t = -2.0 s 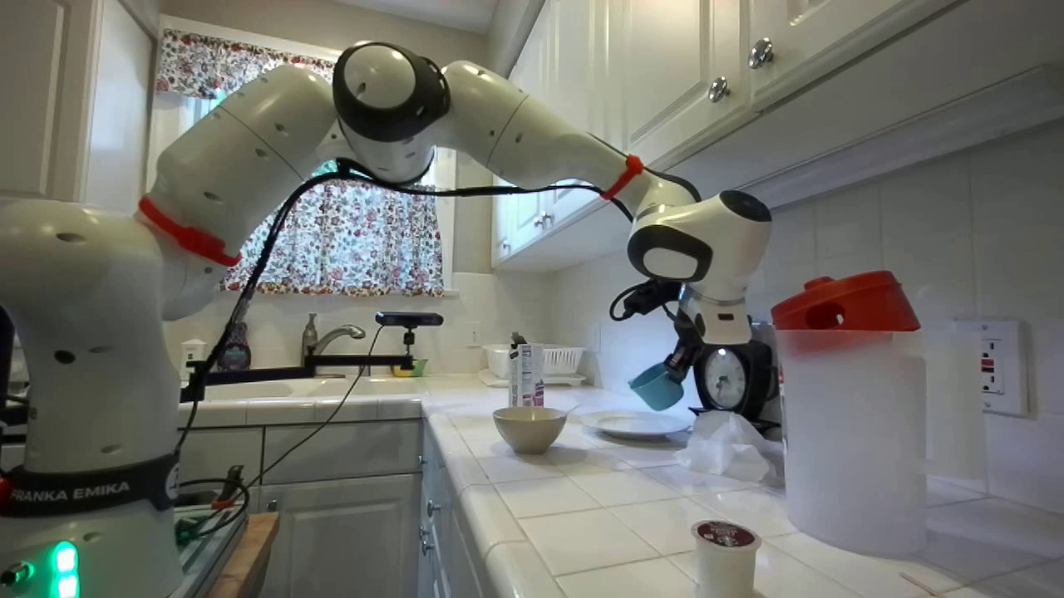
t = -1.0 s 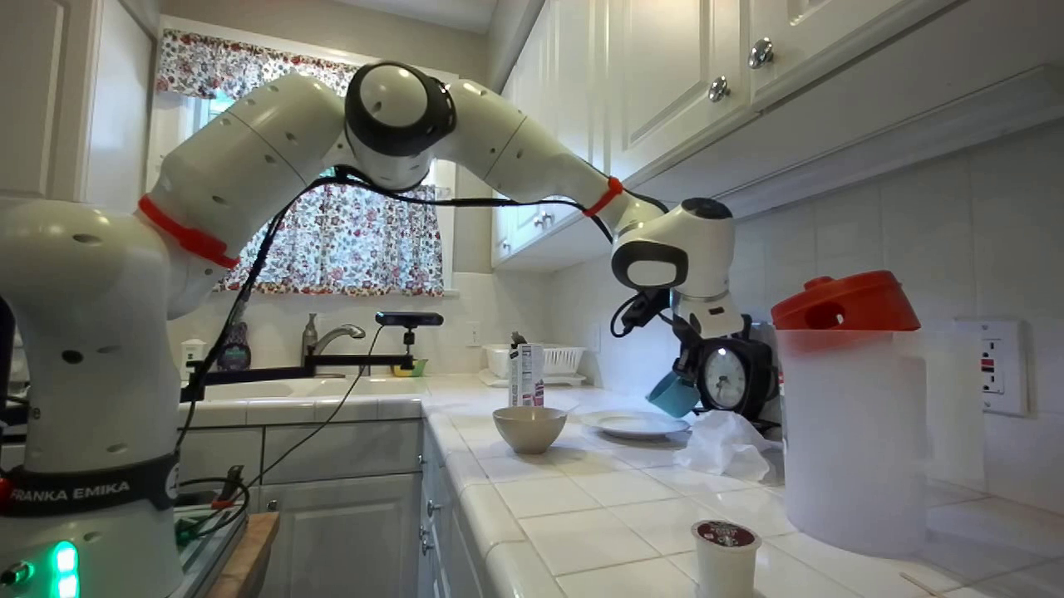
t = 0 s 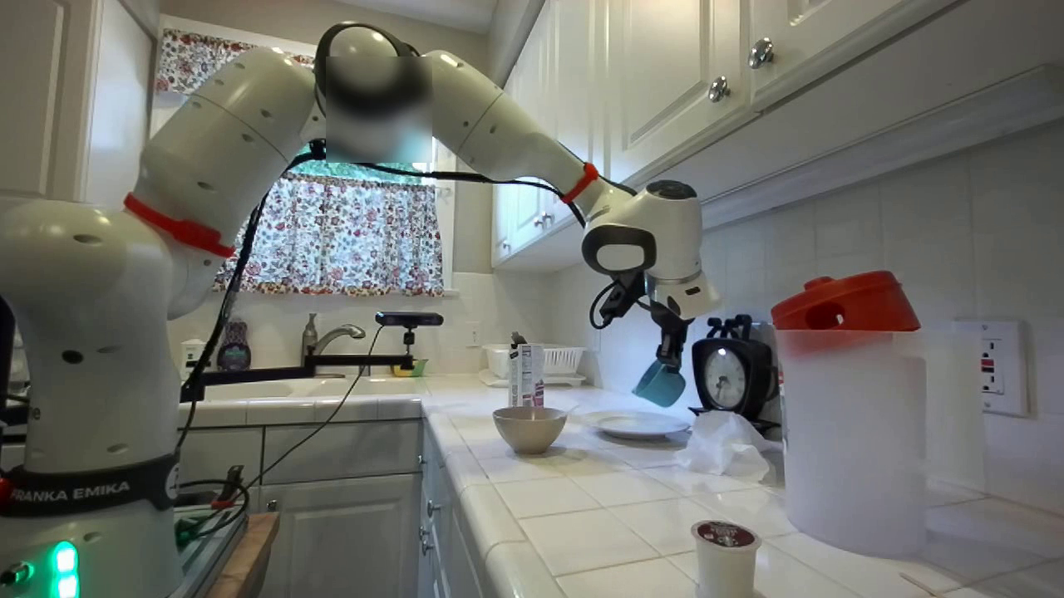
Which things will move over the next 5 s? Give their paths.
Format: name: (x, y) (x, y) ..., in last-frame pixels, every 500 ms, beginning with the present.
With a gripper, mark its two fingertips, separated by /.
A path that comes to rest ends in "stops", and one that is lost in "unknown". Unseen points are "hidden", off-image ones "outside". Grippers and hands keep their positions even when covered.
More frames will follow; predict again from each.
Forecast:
gripper: (673, 373)/(674, 369) (665, 374)/(667, 370) (665, 374)/(666, 370) (665, 375)/(666, 371) (680, 369)/(681, 365) (681, 363)/(682, 359) (666, 368)/(667, 364) (659, 369)/(660, 365) (665, 367)/(665, 363) (654, 365)/(653, 361) (659, 349)/(658, 346)

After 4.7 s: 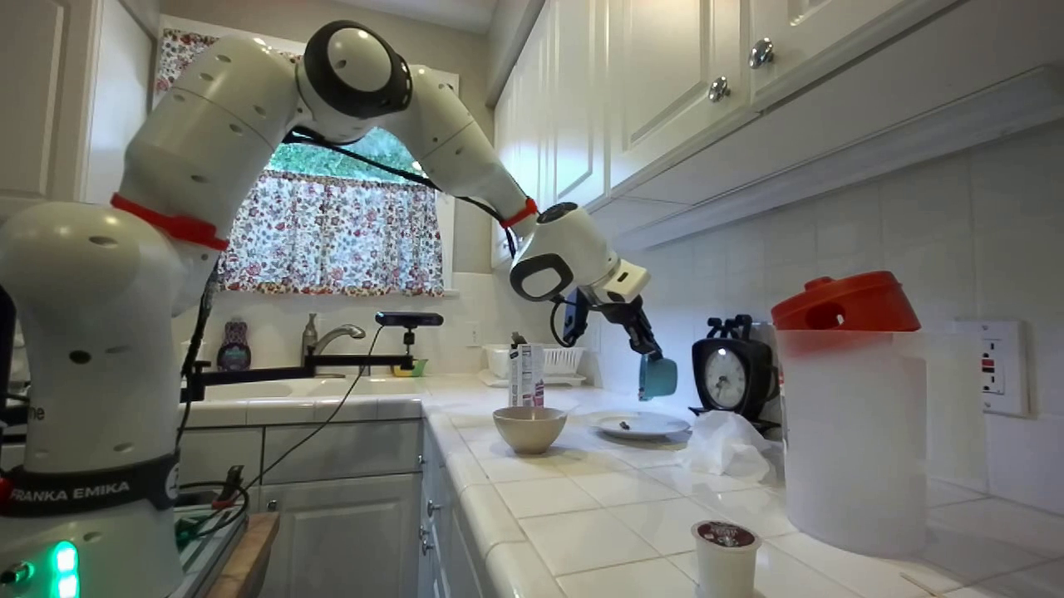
teal cup: (657, 377) (664, 371) (668, 370) (666, 370) (658, 370) (657, 377) (657, 385) (655, 391) (664, 395) stops
gripper: (657, 358)/(656, 354) (660, 347)/(659, 344) (661, 351)/(660, 348) (660, 348)/(658, 344) (654, 350)/(653, 346) (653, 360)/(654, 356) (662, 373)/(664, 369) (660, 376)/(663, 371) (670, 389)/(674, 385) (661, 397)/(667, 394) (666, 404)/(672, 401)

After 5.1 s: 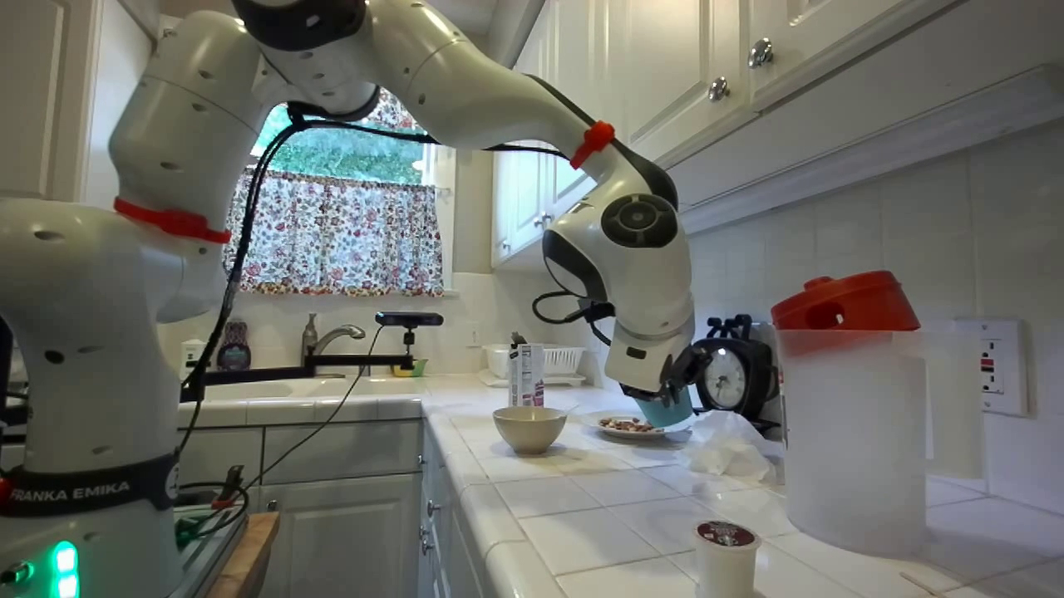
teal cup: (663, 404) (663, 423) (658, 438) (652, 450) (651, 449) (647, 445) (644, 443) stops
gripper: (664, 405)/(671, 402) (659, 425)/(666, 424) (650, 444)/(658, 444) (643, 456)/(652, 457) (643, 454)/(651, 455) (641, 451)/(650, 452) (640, 445)/(648, 445) (637, 447)/(645, 447) (635, 452)/(644, 453) (622, 450)/(658, 453) (621, 427)/(689, 427)

